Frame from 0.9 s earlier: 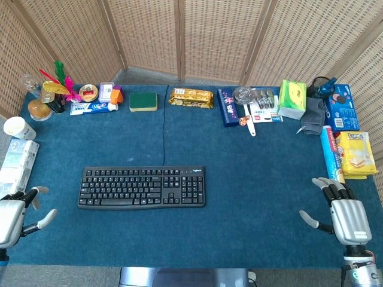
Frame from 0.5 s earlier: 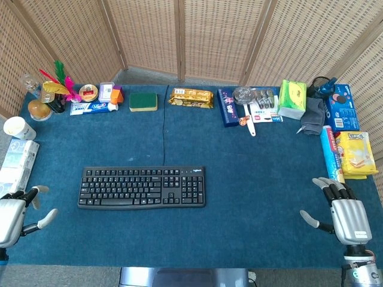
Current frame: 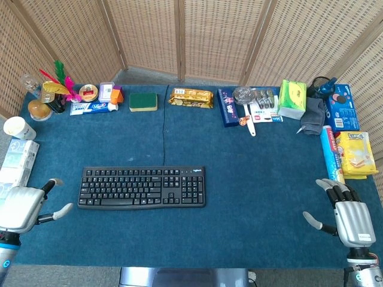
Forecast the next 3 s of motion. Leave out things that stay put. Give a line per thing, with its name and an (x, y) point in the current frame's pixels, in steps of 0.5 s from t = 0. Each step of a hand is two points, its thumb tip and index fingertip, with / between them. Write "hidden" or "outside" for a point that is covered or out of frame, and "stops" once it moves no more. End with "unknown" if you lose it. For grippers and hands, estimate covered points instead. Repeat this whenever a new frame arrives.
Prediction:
left robot hand: (72, 204)/(62, 184) (92, 213)/(83, 196) (102, 216)/(92, 202) (101, 215)/(90, 202) (101, 211)/(90, 197) (75, 207)/(65, 185) (45, 218)/(34, 194)

